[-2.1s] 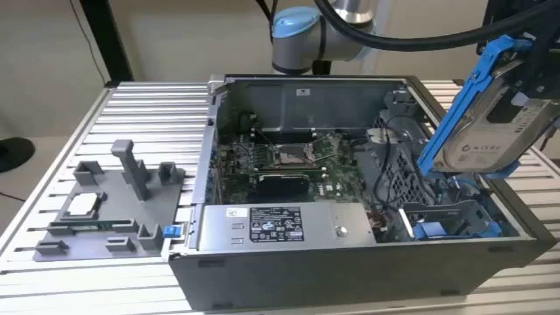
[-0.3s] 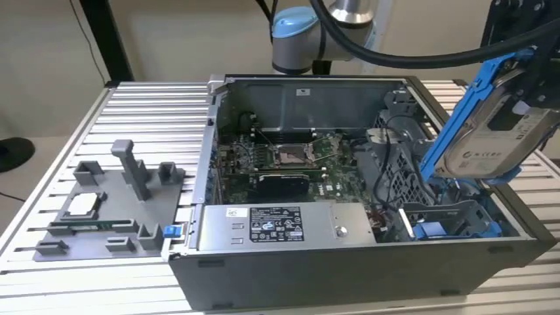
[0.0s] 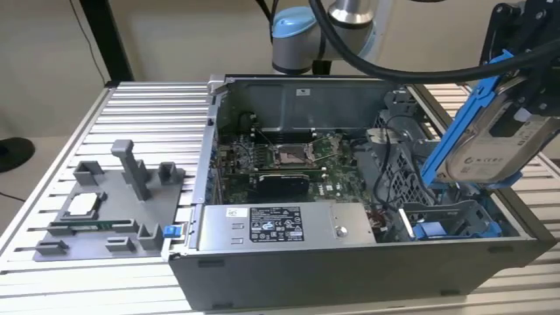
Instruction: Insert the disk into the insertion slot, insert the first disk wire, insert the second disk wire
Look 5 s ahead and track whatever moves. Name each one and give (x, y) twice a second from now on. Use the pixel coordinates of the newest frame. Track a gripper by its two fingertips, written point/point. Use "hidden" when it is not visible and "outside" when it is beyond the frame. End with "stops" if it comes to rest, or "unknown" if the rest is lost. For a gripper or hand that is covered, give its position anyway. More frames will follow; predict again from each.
hard disk in blue caddy: (501, 130) (502, 141) (501, 149) (498, 156) (493, 164) (490, 167) (484, 175) (479, 180) (474, 185) (471, 188) (469, 190)
gripper: (490, 126)/(490, 126) (491, 138)/(491, 138) (489, 147)/(489, 147) (485, 154)/(485, 154) (481, 159)/(481, 159) (476, 164)/(476, 164) (471, 169)/(471, 169) (467, 174)/(467, 174) (462, 178)/(462, 178) (458, 183)/(458, 183) (455, 188)/(455, 188)

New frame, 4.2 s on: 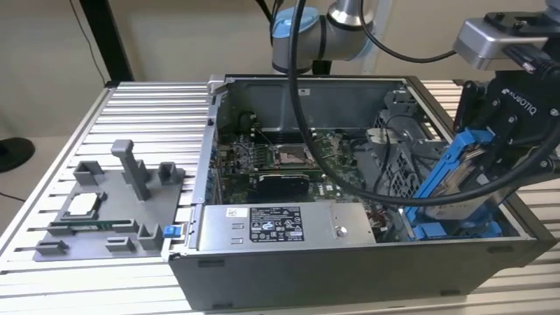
hard disk in blue caddy: (473, 186) (470, 189) (468, 191) (466, 193) (467, 192) (469, 190) (460, 201) (434, 231) stops
gripper: (461, 180)/(461, 180) (457, 185)/(457, 185) (453, 189)/(453, 189) (452, 189)/(452, 189) (455, 185)/(455, 185) (457, 183)/(457, 183) (447, 149)/(484, 206) (454, 137)/(494, 193) (460, 127)/(503, 183) (459, 127)/(502, 182) (455, 126)/(496, 179)

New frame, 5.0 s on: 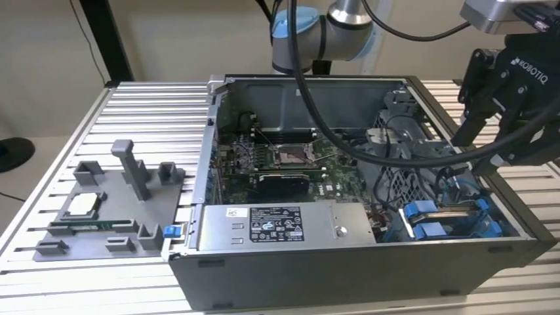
gripper: (455, 126)/(496, 179) (451, 123)/(489, 174) (450, 123)/(488, 173) (449, 125)/(487, 175) (449, 129)/(488, 179) (449, 135)/(490, 186) (446, 138)/(487, 190) stops

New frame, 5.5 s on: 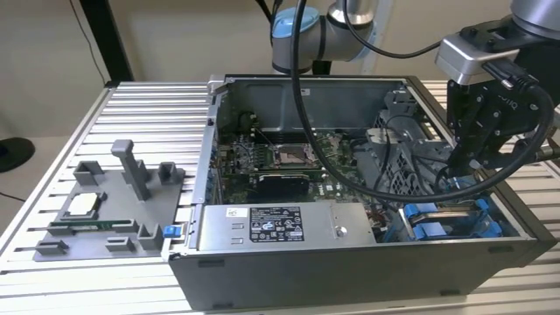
gripper: (442, 137)/(486, 188) (457, 168)/(457, 168) (462, 168)/(462, 168) (471, 173)/(471, 173) (471, 179)/(471, 179) (470, 184)/(470, 184) (468, 188)/(468, 188) (467, 192)/(467, 192) (467, 193)/(467, 193) stops

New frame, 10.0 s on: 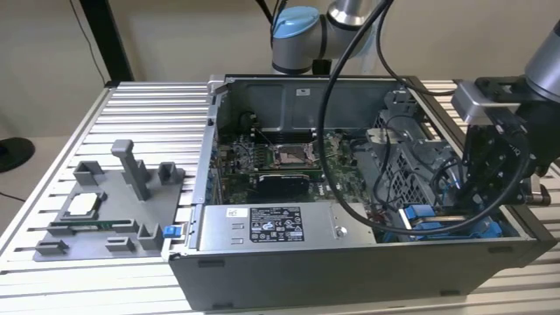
gripper: (464, 203)/(464, 203) (464, 203)/(464, 203) (463, 203)/(463, 203) (463, 203)/(463, 203) (462, 205)/(462, 205) (460, 206)/(460, 206) (465, 200)/(465, 200) (472, 192)/(472, 192) (481, 190)/(481, 190) (488, 178)/(503, 197) (484, 158)/(523, 210)

